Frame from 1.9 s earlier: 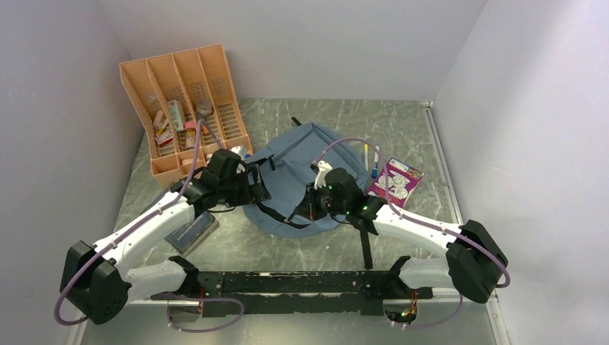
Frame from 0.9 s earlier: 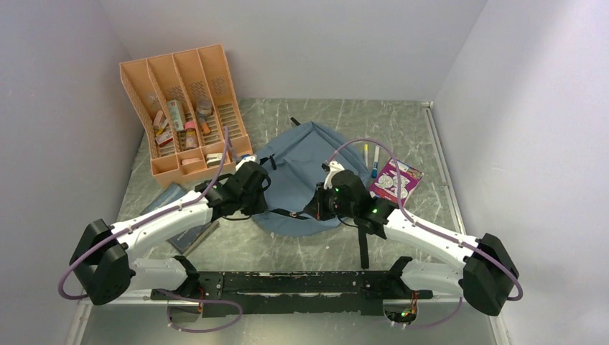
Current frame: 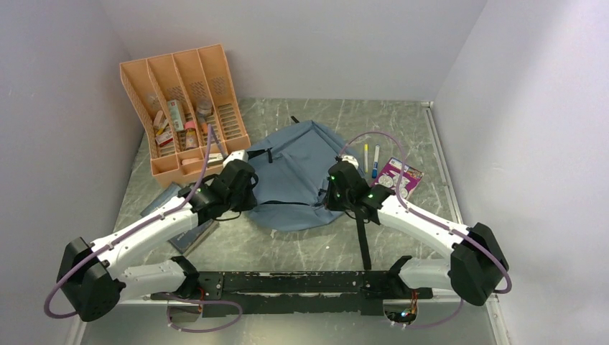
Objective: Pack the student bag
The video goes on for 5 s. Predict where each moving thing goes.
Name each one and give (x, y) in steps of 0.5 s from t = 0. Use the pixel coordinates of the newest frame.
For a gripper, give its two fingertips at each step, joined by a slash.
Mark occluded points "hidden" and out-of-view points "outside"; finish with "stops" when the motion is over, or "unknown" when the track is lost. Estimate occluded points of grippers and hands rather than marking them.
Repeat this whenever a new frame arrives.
robot's left gripper: (254, 201)/(254, 201) (250, 200)/(250, 200) (247, 199)/(247, 199) (247, 195)/(263, 197) (286, 200)/(295, 211) (292, 198)/(300, 209) (294, 209)/(301, 219) (295, 215)/(295, 215) (296, 214)/(296, 214) (289, 205)/(298, 215) (241, 179)/(262, 180)
robot's right gripper: (325, 201)/(325, 201) (323, 203)/(323, 203) (325, 200)/(325, 200) (314, 194)/(314, 194) (311, 190)/(311, 190) (310, 190)/(311, 190) (314, 191)/(314, 191) (321, 193)/(321, 193) (336, 187)/(336, 187) (337, 181)/(339, 181) (325, 172)/(340, 173)

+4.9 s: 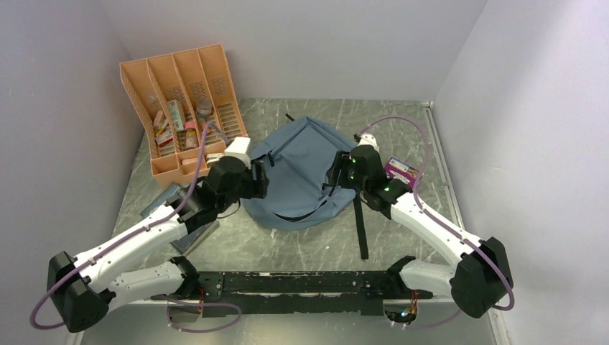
blue backpack: (303, 173) (303, 174) (301, 175) (301, 175) (301, 175) (301, 175) (301, 175) (302, 174) (303, 172) (313, 166) (319, 163)
robot's left gripper: (247, 178)/(268, 180) (230, 204)/(244, 202) (238, 216)/(238, 216) (239, 216)/(239, 216) (239, 217)/(239, 217) (240, 217)/(240, 217) (240, 217)/(240, 217) (239, 207)/(244, 206) (236, 193)/(256, 190) (229, 190)/(250, 188) (235, 178)/(260, 174)
robot's right gripper: (328, 172)/(343, 174) (279, 194)/(296, 185) (262, 222)/(278, 206) (255, 215)/(271, 200) (248, 203)/(266, 190) (257, 217)/(269, 204) (270, 203)/(271, 203) (303, 160)/(303, 160) (308, 143)/(309, 143) (342, 148)/(342, 148) (335, 150)/(335, 150)

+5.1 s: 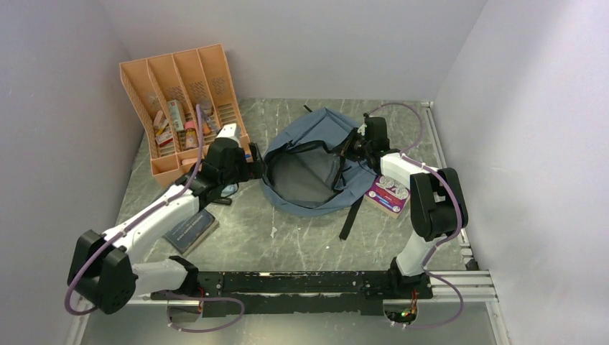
blue backpack: (319, 163) (318, 163) (305, 167) (305, 168) (311, 169) stops
robot's left gripper: (241, 170)/(265, 166) (258, 180)/(261, 179) (243, 182)/(243, 182) (239, 187)/(239, 187) (238, 162)/(257, 161) (305, 174)/(308, 175) (315, 157)/(317, 157) (310, 140)/(311, 140) (307, 137)/(308, 137) (303, 142)/(304, 142) (293, 125)/(299, 127)
robot's right gripper: (334, 150)/(335, 151) (330, 150)/(330, 150) (323, 135)/(323, 136) (336, 144)/(337, 144) (337, 153)/(338, 153) (338, 154)/(339, 155) (340, 152)/(343, 155) (343, 141)/(348, 143) (324, 164)/(327, 165) (335, 174)/(345, 175) (332, 159)/(347, 162)

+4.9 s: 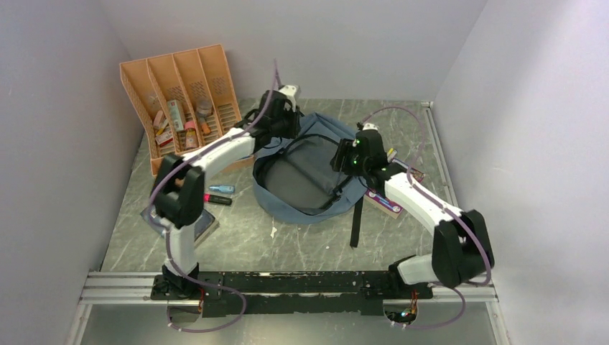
dark blue book: (180, 218) (180, 218) (180, 218) (179, 219) (178, 219) (181, 218) (198, 213) (215, 207) stops
black highlighter with pink cap: (215, 198) (215, 198) (215, 198) (215, 198) hidden (216, 198) (226, 196) (239, 192) stops
small light blue stationery item: (221, 189) (221, 189) (221, 189) hidden hidden hidden (225, 185) (232, 177) stops
robot's left gripper: (295, 128)/(301, 130) (225, 134)/(238, 132) (166, 151)/(188, 141) (160, 151)/(181, 141) (163, 154)/(185, 144) (179, 181)/(201, 170) (176, 195)/(200, 181) (184, 224)/(206, 207) (200, 232)/(219, 215) (205, 237)/(224, 221) (208, 231)/(225, 216)
robot's right gripper: (332, 162)/(347, 165) (307, 149)/(323, 149) (223, 197)/(238, 190) (202, 216)/(217, 209) (201, 219)/(211, 213) (207, 213)/(208, 213) (228, 208)/(229, 208) (246, 203)/(247, 203) stops

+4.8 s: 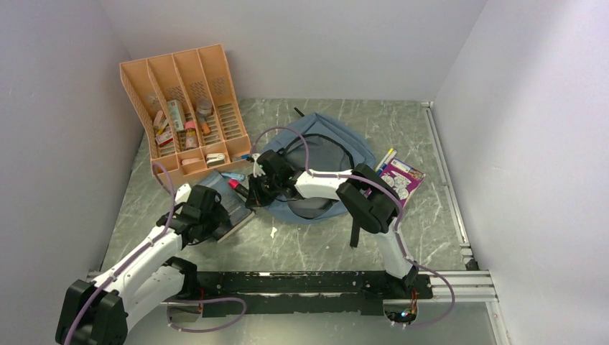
dark blue book: (217, 207) (220, 204) (225, 201) (225, 200) (221, 202) (220, 202) (219, 202) (224, 197) (226, 195) (220, 190) (210, 177)
robot's left gripper: (208, 232)/(226, 217) (212, 228)/(224, 216) (223, 224)/(232, 216) (222, 225)/(232, 216) (213, 232)/(224, 219) (213, 231)/(227, 215) (214, 229)/(228, 214) (225, 222)/(236, 209) (232, 222)/(240, 212) (229, 213)/(230, 212) (209, 202)/(211, 201)
robot's right gripper: (249, 205)/(249, 205) (251, 202)/(251, 202) (255, 195)/(255, 194) (252, 195)/(255, 194) (246, 203)/(250, 201) (249, 202)/(249, 202) (251, 202)/(251, 201) (256, 195)/(256, 195) (256, 194)/(257, 194) (254, 196)/(255, 196) (251, 204)/(260, 200)

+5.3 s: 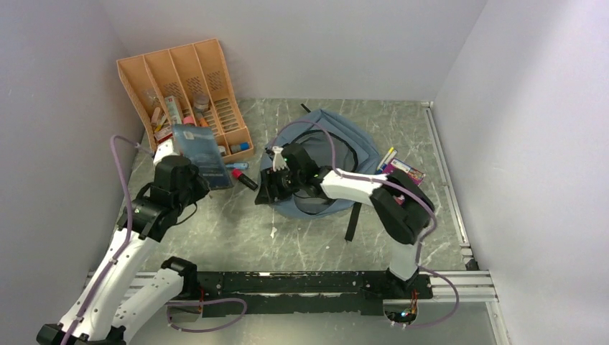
dark blue book: (202, 157) (256, 139) (304, 166) (300, 179) (295, 192) (295, 192) (297, 189) (297, 191) (296, 194) (298, 192) (303, 182)
robot's left gripper: (204, 182)/(206, 181) (234, 159)/(236, 160) (273, 168)/(273, 171) (264, 178)/(264, 181) (258, 180)/(258, 183) (261, 177)/(260, 188) (257, 160)/(268, 197) (267, 169)/(272, 204) (276, 182)/(276, 208) (278, 195)/(278, 200) (281, 182)/(282, 186)
robot's right gripper: (256, 202)/(266, 198) (282, 162)/(298, 153) (314, 162)/(335, 146) (314, 184)/(331, 155) (307, 207)/(314, 183) (307, 196)/(309, 191) (317, 193)/(319, 188) (320, 196)/(321, 190) (314, 197)/(315, 192) (313, 196)/(313, 190) (313, 182)/(321, 159)

